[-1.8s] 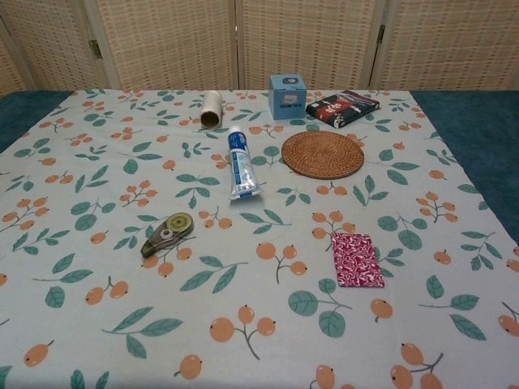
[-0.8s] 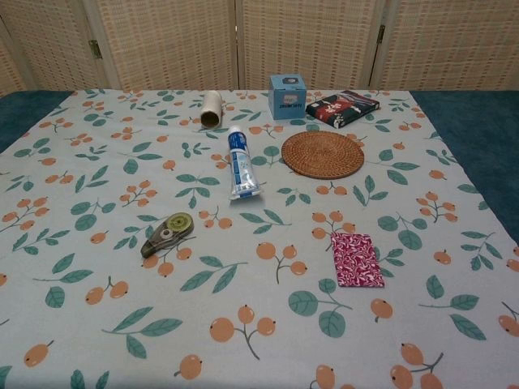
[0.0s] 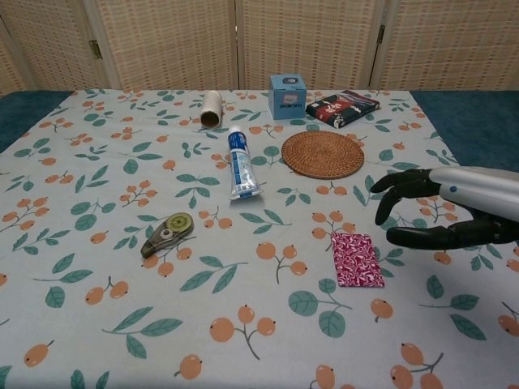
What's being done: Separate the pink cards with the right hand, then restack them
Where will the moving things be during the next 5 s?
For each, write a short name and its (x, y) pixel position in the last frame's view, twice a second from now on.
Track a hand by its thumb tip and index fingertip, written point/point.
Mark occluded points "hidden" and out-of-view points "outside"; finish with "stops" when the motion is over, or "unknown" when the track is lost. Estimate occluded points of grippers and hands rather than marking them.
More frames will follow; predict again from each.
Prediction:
pink patterned card: (357, 259) (357, 259) (357, 259) (368, 260) (372, 260) (373, 260) (401, 261) (415, 262) (416, 262) (438, 262) (452, 263)
pink patterned card: (357, 259) (357, 259) (357, 259) (357, 259) (357, 259) (357, 259) (371, 261) (375, 261) stops
right robot hand: (388, 235)/(379, 223) (340, 263)/(342, 244) (334, 273)/(340, 254) (369, 271)/(373, 252) (377, 269)/(378, 250) (359, 275)/(362, 255) (378, 281)/(381, 260) (427, 273)/(424, 253) (391, 279)/(392, 258) (411, 282)/(412, 262) (406, 286)/(402, 263)

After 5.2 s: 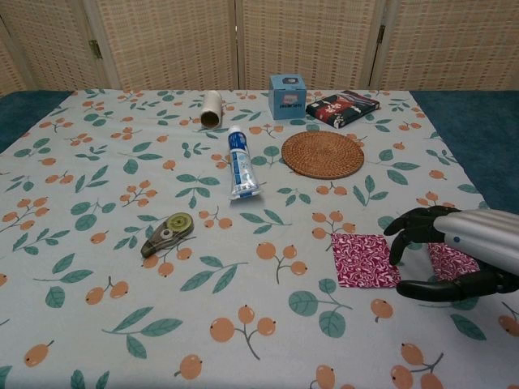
pink patterned card: (375, 261) (375, 261) (396, 252) (396, 252) (396, 252) (396, 251) (392, 244) (379, 223) (377, 221) (377, 221) (376, 217)
right robot hand: (399, 288)/(393, 263) (366, 303)/(364, 275) (386, 287)/(386, 264) (405, 300)/(400, 273) (411, 309)/(403, 279) (400, 306)/(396, 276) (398, 304)/(398, 274) (392, 274)/(394, 249) (386, 258)/(388, 237) (378, 264)/(382, 244) (373, 249)/(380, 231)

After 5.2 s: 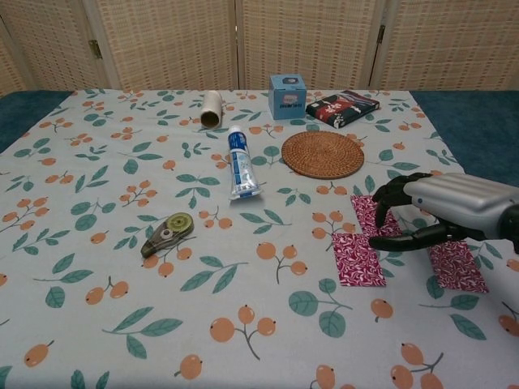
pink patterned card: (358, 259) (358, 259) (358, 259) (358, 259) (358, 259) (358, 259) (358, 259) (358, 259) (355, 260) (352, 258) (365, 240)
right robot hand: (371, 242)/(379, 226) (384, 250)/(384, 224) (414, 293)/(376, 212) (405, 293)/(374, 212) (389, 294)/(359, 217) (375, 292)/(348, 222) (366, 290)/(343, 228) (363, 289)/(343, 231) (361, 288)/(342, 232) (359, 286)/(340, 229) (374, 268)/(356, 212)

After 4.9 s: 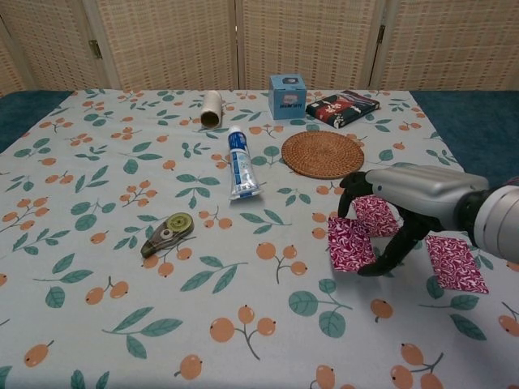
pink patterned card: (456, 263) (456, 263) (456, 263) (456, 263) (456, 263) (456, 263) (456, 263) (455, 263) (455, 263) (454, 264) (439, 247)
pink patterned card: (351, 244) (421, 224) (395, 216) (375, 212) stops
right robot hand: (359, 271)/(341, 216) (432, 253)/(412, 196) (404, 241)/(387, 192) (383, 233)/(367, 186) (389, 234)/(369, 178) (428, 247)/(406, 183) (467, 289)/(440, 220) (465, 296)/(441, 233) (461, 293)/(440, 235) (460, 292)/(440, 235) (446, 273)/(428, 219)

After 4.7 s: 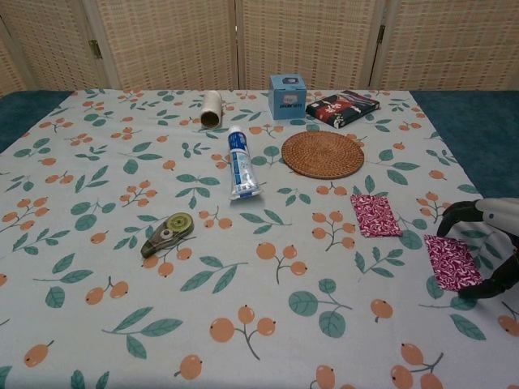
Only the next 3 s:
pink patterned card: (454, 264) (429, 235) (397, 213) (373, 208) (372, 209) (371, 213) (371, 213)
right robot hand: (460, 293)/(440, 235) (436, 261)/(420, 209) (405, 235)/(392, 190) (379, 228)/(368, 186) (378, 229)/(366, 187) (384, 226)/(366, 179) (444, 199)/(425, 136)

